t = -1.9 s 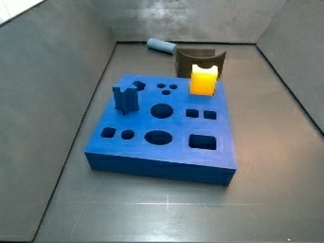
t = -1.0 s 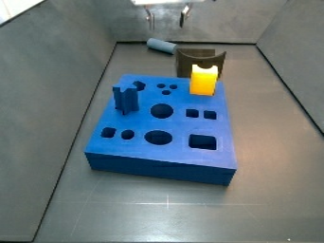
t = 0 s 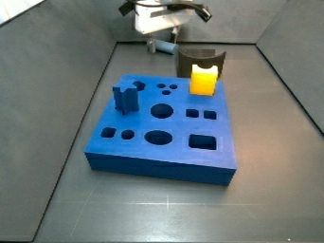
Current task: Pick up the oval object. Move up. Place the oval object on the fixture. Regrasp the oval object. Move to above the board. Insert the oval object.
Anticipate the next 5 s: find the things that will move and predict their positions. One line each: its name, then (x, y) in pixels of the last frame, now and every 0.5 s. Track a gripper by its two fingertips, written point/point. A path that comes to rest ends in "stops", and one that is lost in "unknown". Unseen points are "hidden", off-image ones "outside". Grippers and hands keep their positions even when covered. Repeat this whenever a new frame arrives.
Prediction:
light blue oval peg: (161, 46) (160, 47) (161, 47) (160, 47) (161, 37) (161, 25) (162, 10) hidden hidden hidden (180, 0)
gripper: (173, 45)/(155, 52) (167, 50)/(157, 53) (167, 51)/(159, 54) (166, 50)/(159, 53) (167, 40)/(159, 43) (168, 28)/(160, 31) (169, 14)/(160, 16) outside outside outside outside

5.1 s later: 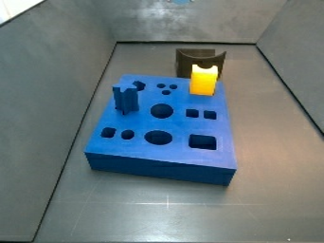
light blue oval peg: (180, 0) (192, 1) (200, 5) (202, 19) (201, 33) (201, 48) (200, 56) stops
gripper: (191, 2)/(174, 2) (203, 6)/(187, 7) (214, 6)/(197, 7) (211, 26)/(196, 26) (209, 50)/(196, 50) (217, 59)/(188, 58) (222, 38)/(191, 38) (227, 18)/(193, 17) (234, 2)/outside (233, 3)/outside (230, 2)/outside

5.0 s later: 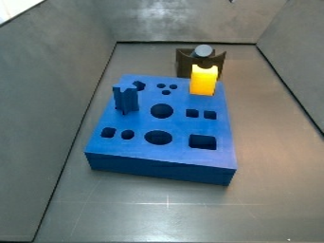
light blue oval peg: (200, 56) (200, 56) (200, 56) (200, 56) (200, 56) (200, 56) (200, 56) (200, 56) (203, 41) hidden hidden
gripper: (230, 2)/outside outside outside outside (219, 16)/(186, 14) (215, 38)/(185, 39) (214, 53)/(185, 54) (214, 53)/(185, 54) (210, 41)/(196, 42) (215, 16)/(201, 17) outside

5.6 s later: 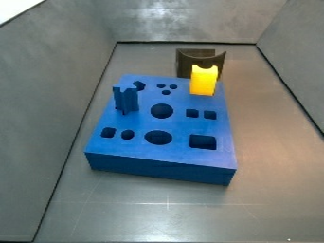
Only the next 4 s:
light blue oval peg: hidden hidden hidden hidden hidden (193, 38) (197, 84) (165, 107) (146, 116)
blue board with shaped holes: (164, 127) (164, 127) (164, 127) (164, 127) (164, 127) (164, 127) (164, 127) (162, 127) (154, 128)
dark blue star peg: (126, 99) (126, 99) (126, 99) (126, 99) (126, 99) (126, 99) (126, 99) (125, 99) (119, 98)
gripper: outside outside outside outside outside (215, 29)/(183, 27) (211, 76)/(184, 74) (180, 102)/(154, 102) (161, 117)/(136, 116)

